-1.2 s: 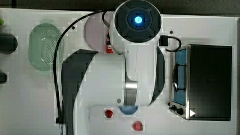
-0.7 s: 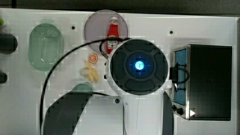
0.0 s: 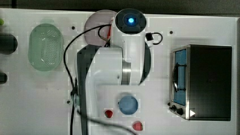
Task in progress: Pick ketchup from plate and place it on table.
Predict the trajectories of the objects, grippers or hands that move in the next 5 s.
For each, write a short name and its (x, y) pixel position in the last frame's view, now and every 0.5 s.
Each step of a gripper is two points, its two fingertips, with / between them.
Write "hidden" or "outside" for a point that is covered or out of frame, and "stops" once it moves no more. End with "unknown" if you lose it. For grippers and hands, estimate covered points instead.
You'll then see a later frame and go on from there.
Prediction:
red ketchup bottle: (113, 37) hidden hidden hidden (112, 36) (109, 33) hidden hidden hidden (135, 43) (132, 64)
gripper: (131, 64)/(112, 55) (123, 60)/(106, 56) (122, 51)/(105, 49) (121, 46)/(105, 46) (120, 47)/(105, 47) (118, 42)/(106, 41) (118, 42)/(107, 41) (119, 41)/(107, 39) (132, 39)/(117, 36) (140, 60)/(127, 54) (135, 79)/(123, 74)

